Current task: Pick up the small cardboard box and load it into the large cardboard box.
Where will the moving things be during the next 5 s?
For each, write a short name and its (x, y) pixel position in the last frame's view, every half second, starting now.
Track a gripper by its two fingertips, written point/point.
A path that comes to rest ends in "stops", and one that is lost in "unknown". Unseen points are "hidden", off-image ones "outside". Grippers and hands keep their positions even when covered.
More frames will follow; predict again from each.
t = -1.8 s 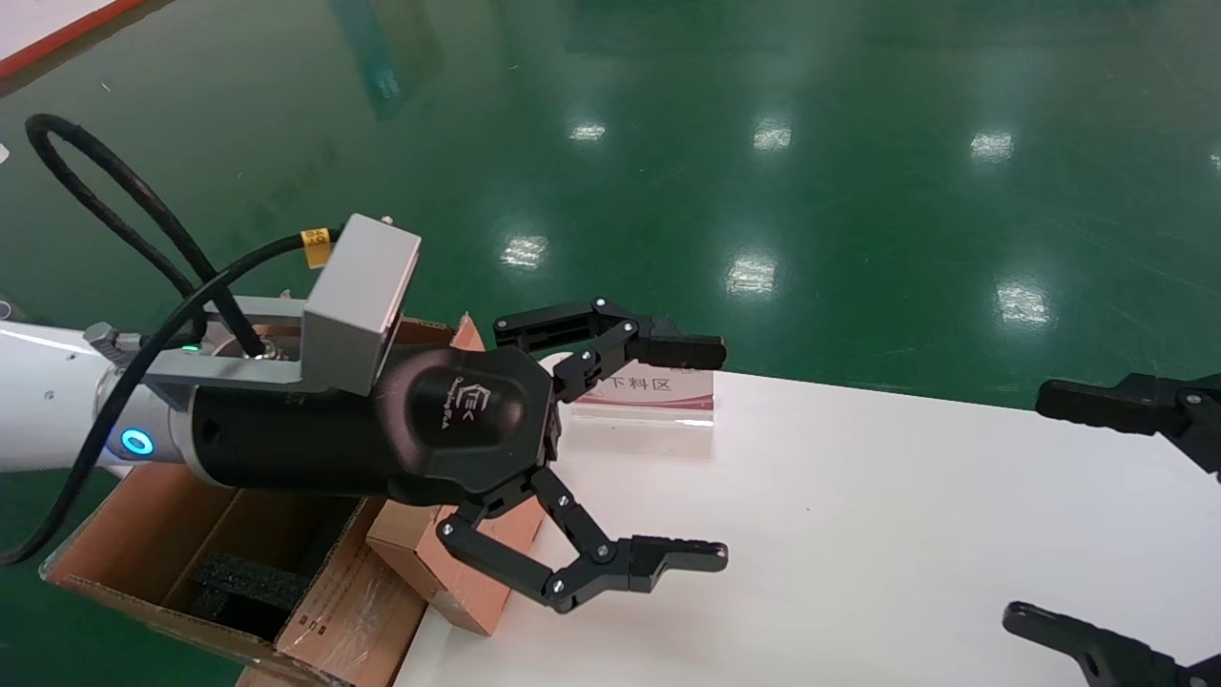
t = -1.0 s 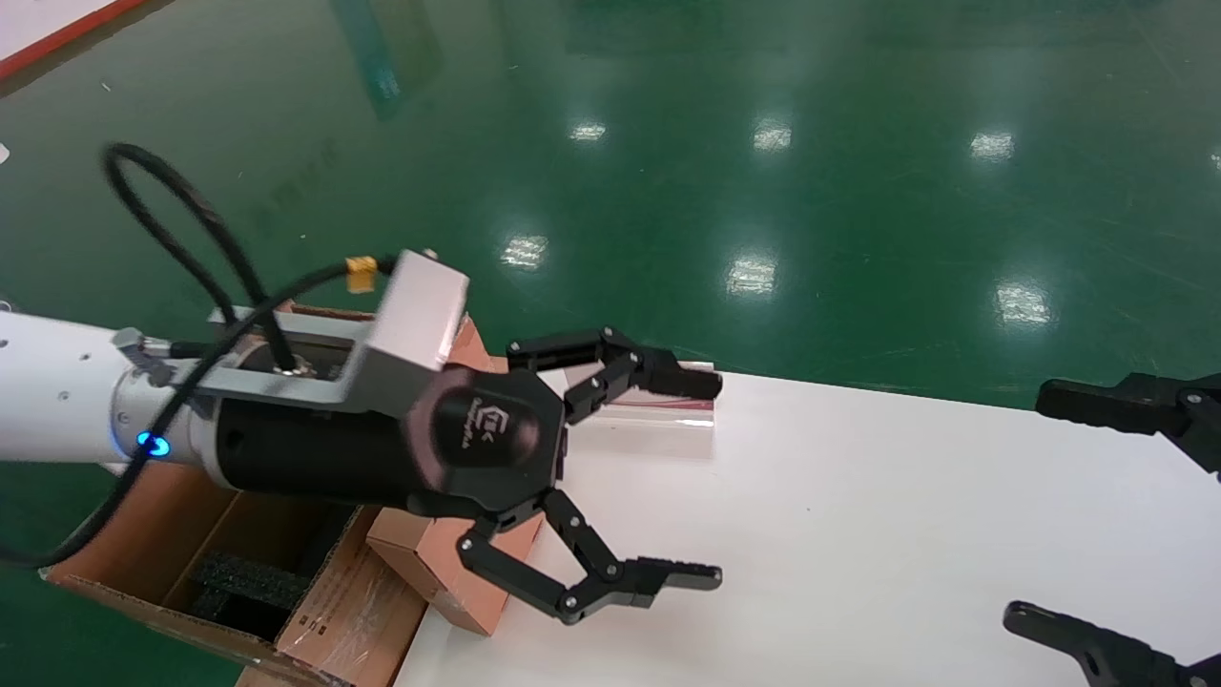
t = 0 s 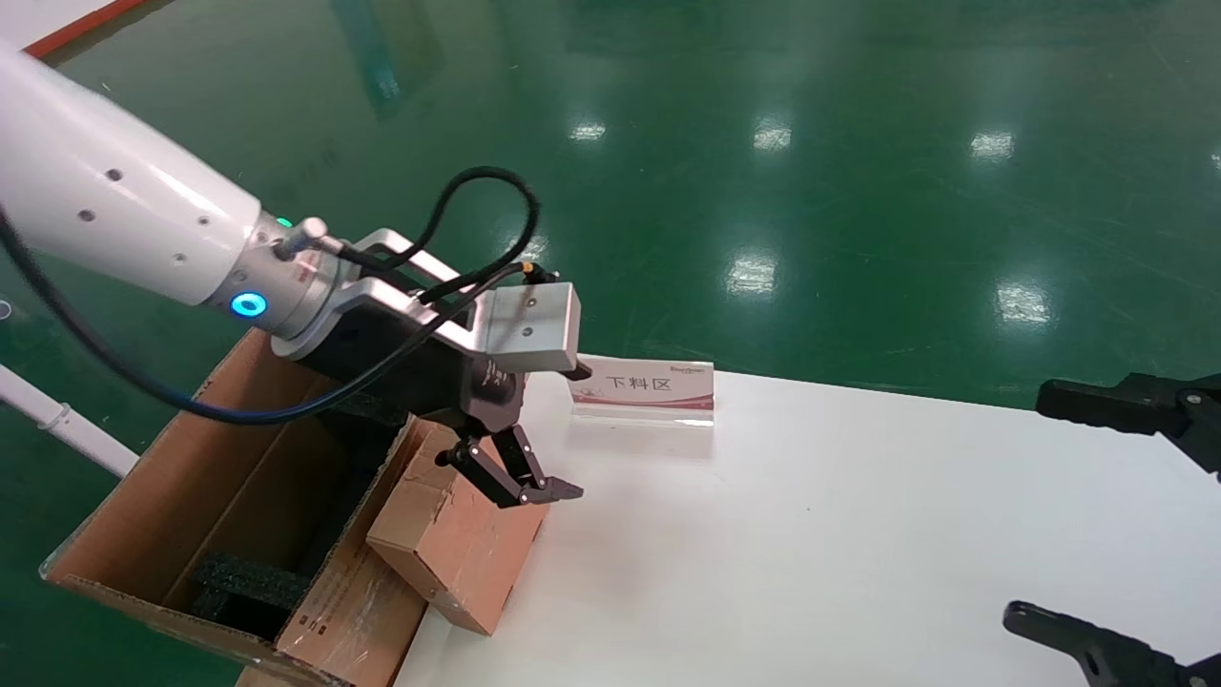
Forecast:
robot's left gripper: (582, 501)/(597, 406) (542, 501)/(539, 416) (512, 491)/(495, 413) (483, 486)/(461, 412) (470, 493)/(445, 422) (470, 498)/(443, 427) (465, 492)/(436, 421) (458, 501)/(426, 430) stops

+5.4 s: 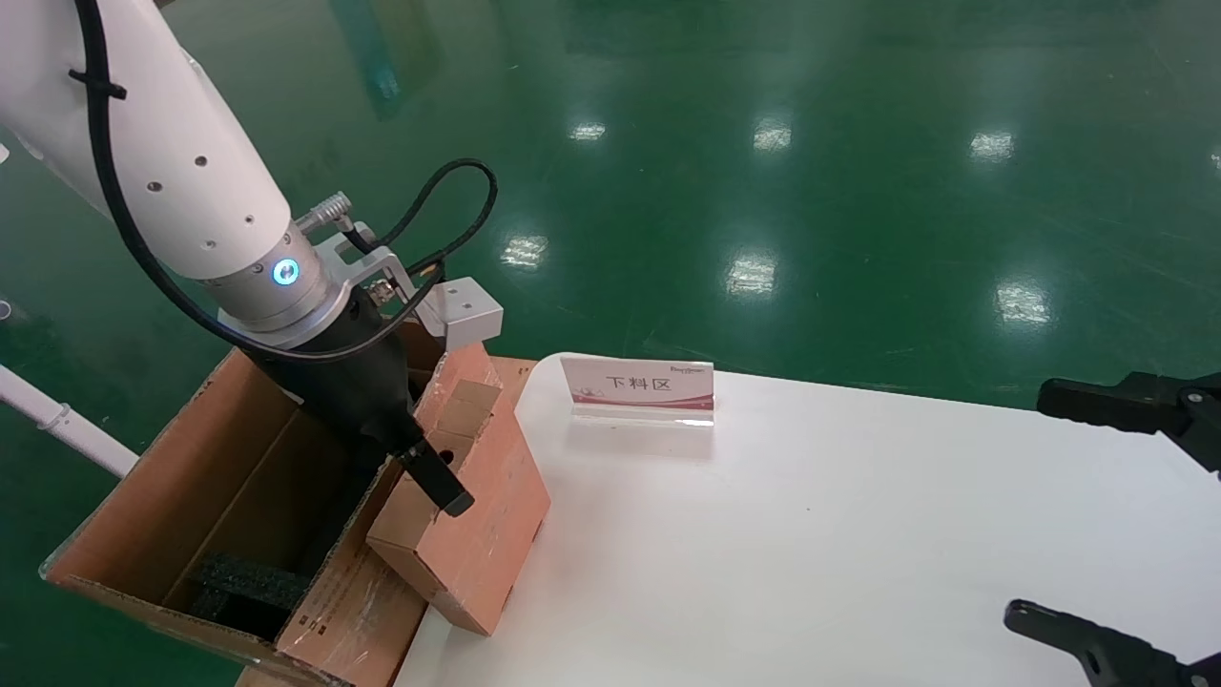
small cardboard box: (460, 506) (460, 506) (456, 504) (452, 503) (448, 502) (443, 500) (459, 489) (444, 340) (368, 236) (252, 350) (227, 417)
robot's left gripper: (464, 501)/(426, 434) (472, 497)/(435, 436) (470, 500)/(437, 444) (477, 499)/(444, 442) (475, 499)/(445, 447) (471, 492)/(452, 459) (476, 482)/(468, 468) (493, 349)/(487, 339) (379, 235)/(372, 226) (286, 333)/(280, 324) (256, 391)/(248, 384)
robot's right gripper: (1019, 624)/(1040, 394) (1019, 624)/(1041, 394) (1019, 624)/(1041, 394) (1019, 623)/(1041, 394) (1015, 617)/(1037, 396) (995, 581)/(1014, 414) (979, 533)/(990, 444) (984, 552)/(999, 431) (1003, 597)/(1024, 405) (1018, 621)/(1039, 395) (1019, 623)/(1041, 394)

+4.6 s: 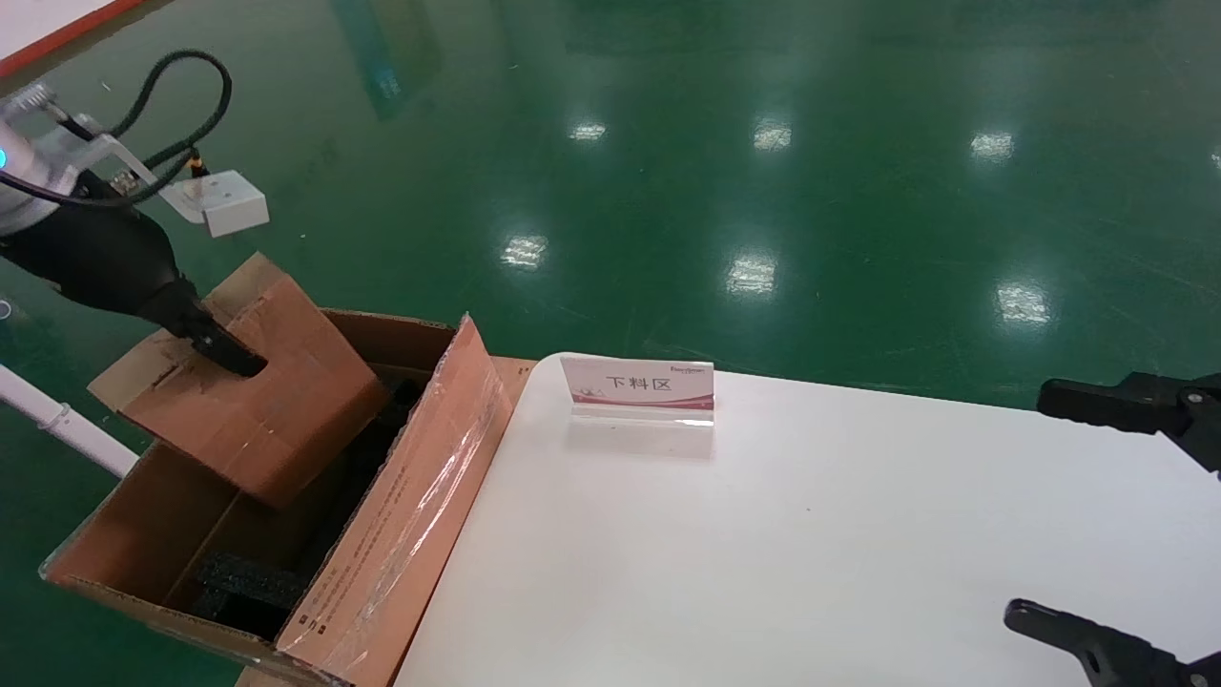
small cardboard box: (242, 382) (223, 426) (212, 434) (195, 430) (197, 435) (201, 444) (199, 457) (196, 464) (203, 472) (311, 504) (305, 519)
large open cardboard box: (286, 496) (286, 496) (285, 496) (272, 496) (267, 497) (266, 497) (262, 496) (259, 496) (266, 497) (279, 498) (282, 500)
robot's left gripper: (277, 351)/(271, 343) (254, 399)/(246, 392) (234, 413)/(226, 406) (212, 400)/(202, 393) (215, 404)/(205, 398) (220, 411)/(211, 405) (219, 425)/(210, 419) (213, 433)/(205, 427) (216, 436)/(199, 424) (226, 441)/(187, 414) (295, 406)/(248, 367)

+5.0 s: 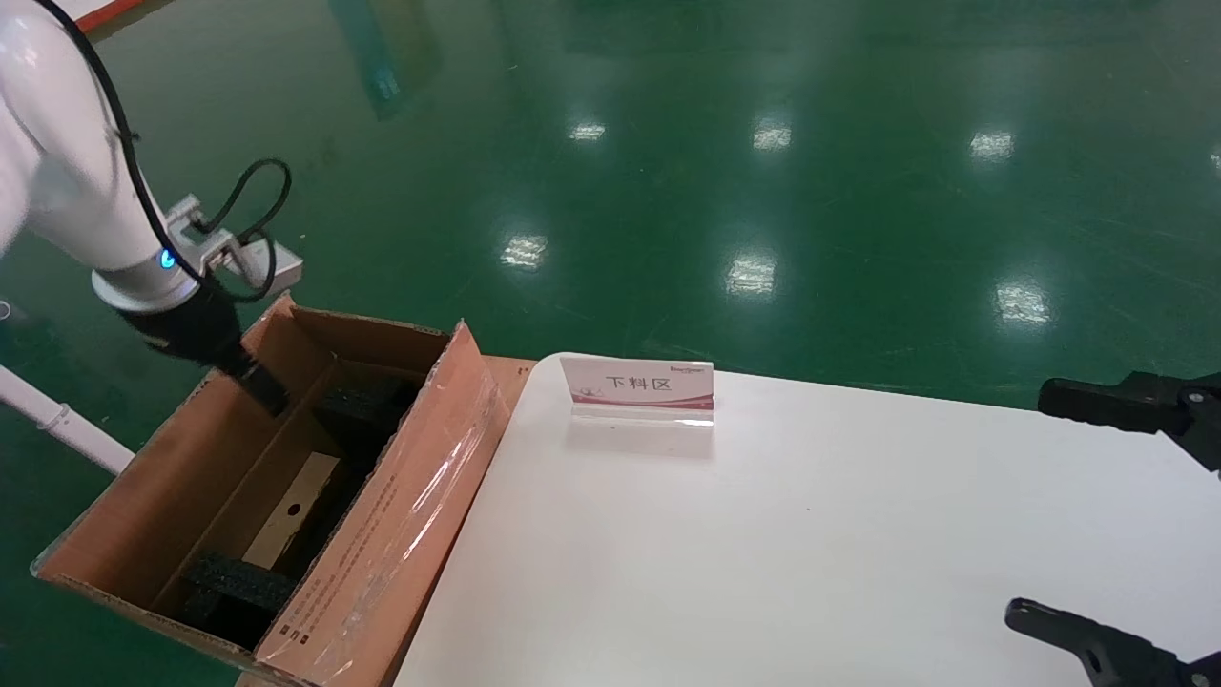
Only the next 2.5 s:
robot's left gripper: (295, 406)/(248, 367) (416, 372)/(386, 321) (482, 404)/(463, 338) (574, 448)/(564, 368) (658, 496)/(655, 394) unknown

